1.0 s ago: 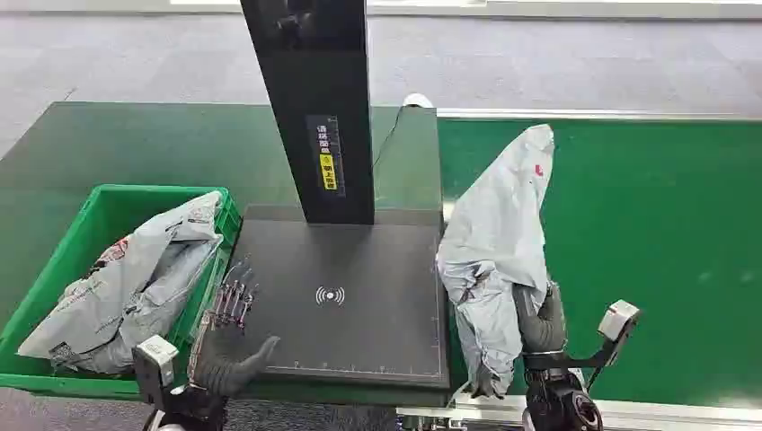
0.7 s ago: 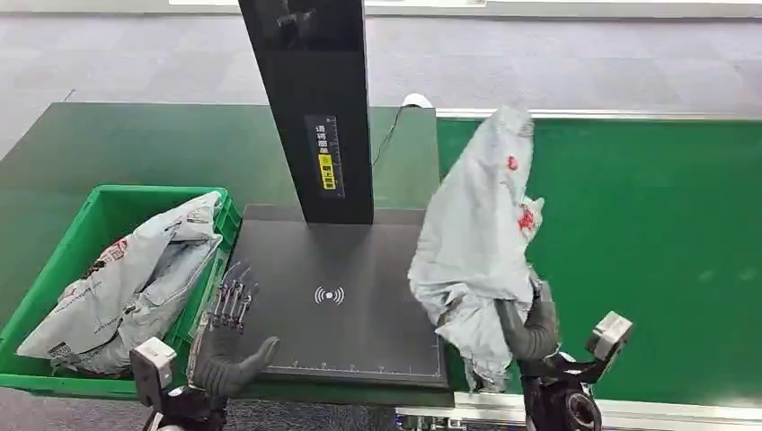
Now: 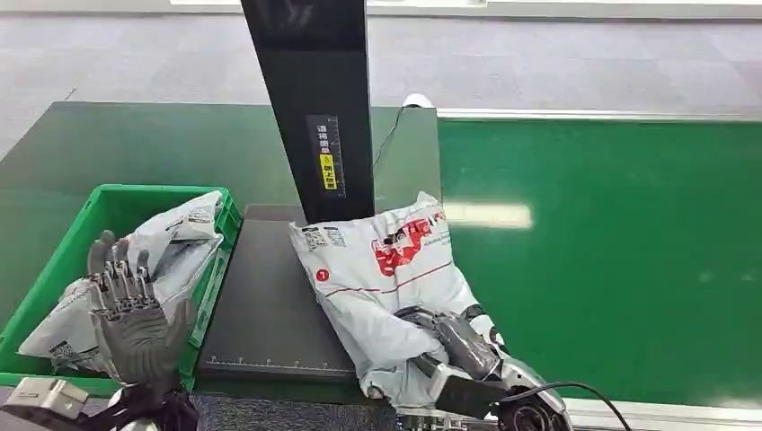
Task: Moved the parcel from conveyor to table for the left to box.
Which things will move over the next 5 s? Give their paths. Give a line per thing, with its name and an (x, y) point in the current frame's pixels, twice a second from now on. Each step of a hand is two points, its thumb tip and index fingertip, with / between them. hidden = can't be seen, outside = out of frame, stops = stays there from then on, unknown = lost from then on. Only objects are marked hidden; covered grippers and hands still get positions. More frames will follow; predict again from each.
white plastic parcel with red and black print: (393, 294) (400, 289) (380, 306) (376, 311) (373, 315) (377, 317) (381, 319) stops
left robot hand: (189, 302)/(144, 251) (186, 308)/(142, 255) (200, 302)/(160, 252) (220, 301)/(182, 246) (239, 299)/(205, 240) (272, 310)/(251, 258) (304, 322)/(297, 275) (320, 321)/(322, 288) (265, 295)/(280, 288) (278, 300)/(288, 290) (346, 310)/(339, 250)
right robot hand: (414, 357)/(398, 313) (414, 348)/(401, 310) (400, 362)/(388, 326) (392, 366)/(392, 302) (383, 369)/(395, 277) (417, 344)/(448, 255) (451, 319)/(501, 233) (466, 308)/(526, 226) (471, 309)/(534, 230) (472, 308)/(537, 228) (468, 306)/(530, 226)

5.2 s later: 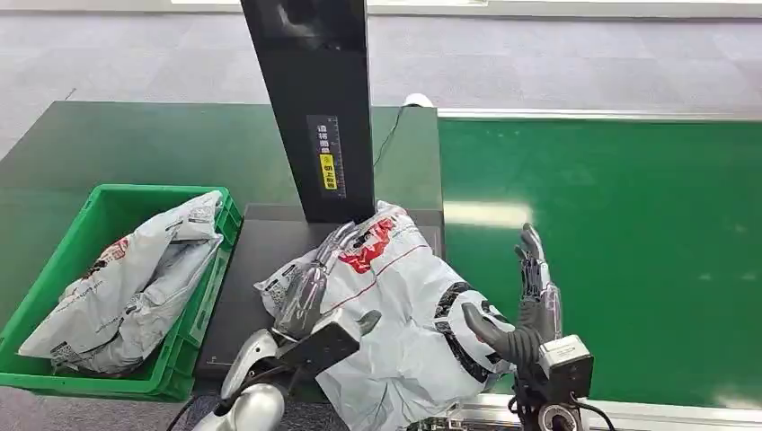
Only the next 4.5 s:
white plastic parcel with red and black print: (386, 320) (386, 320) (388, 321) (391, 324) (379, 314) (332, 281) (217, 219) (120, 205) (105, 233) (103, 242)
left robot hand: (377, 314)/(362, 230) (393, 331)/(392, 254) (402, 347)/(417, 280) (404, 337)/(414, 301) (379, 301)/(375, 276) (307, 273)/(294, 245) (160, 246)/(139, 218) (71, 207)/(42, 193) (93, 214)/(70, 203) (112, 230)/(94, 215)
right robot hand: (466, 306)/(526, 225) (462, 300)/(521, 218) (456, 290)/(513, 209) (452, 287)/(508, 208) (455, 292)/(513, 212) (464, 295)/(523, 217) (474, 299)/(534, 223) (480, 315)/(542, 239) (482, 318)/(545, 240) (477, 310)/(537, 232)

